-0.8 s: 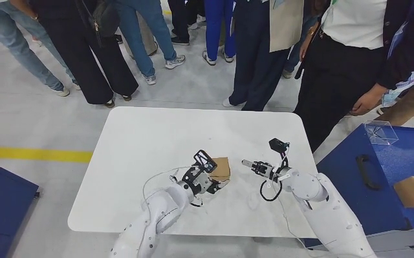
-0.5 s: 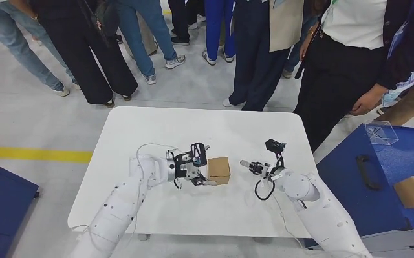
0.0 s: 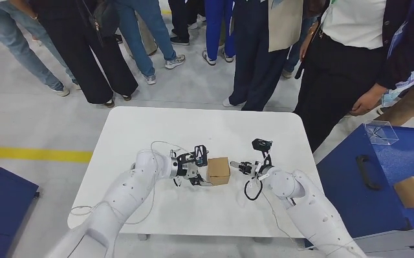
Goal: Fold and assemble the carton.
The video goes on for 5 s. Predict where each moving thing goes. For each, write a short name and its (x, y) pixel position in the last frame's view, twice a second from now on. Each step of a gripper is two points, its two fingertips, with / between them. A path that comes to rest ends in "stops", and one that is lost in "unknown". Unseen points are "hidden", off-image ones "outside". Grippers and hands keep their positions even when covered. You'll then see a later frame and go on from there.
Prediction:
brown cardboard carton: (219, 171) (217, 172) (217, 170) (218, 169) (222, 165) (235, 163) (234, 166) (236, 165) (232, 169) (225, 174) (218, 180)
robot's left gripper: (208, 153)/(212, 188) (212, 152)/(216, 186) (212, 155)/(216, 186) (214, 158)/(217, 180) (215, 152)/(222, 171) (224, 154)/(233, 169) (224, 155)/(233, 170) (225, 152)/(234, 161) (219, 178)/(230, 177) (195, 160)/(212, 156) (216, 150)/(228, 167)
robot's right gripper: (230, 163)/(255, 167) (227, 162)/(252, 165) (228, 161)/(253, 165) (228, 160)/(254, 165) (246, 145)/(267, 155) (246, 146)/(267, 157) (245, 149)/(266, 159) (252, 144)/(272, 155) stops

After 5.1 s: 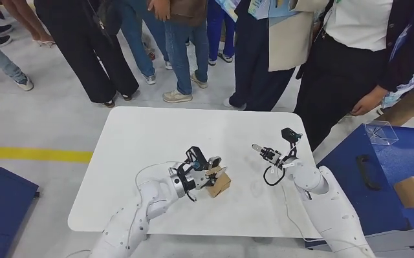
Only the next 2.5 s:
robot's left gripper: (221, 159)/(228, 169) (226, 173)/(226, 173) (226, 174)/(226, 174) (225, 170)/(225, 170) (223, 167)/(223, 167) (196, 141)/(208, 154)

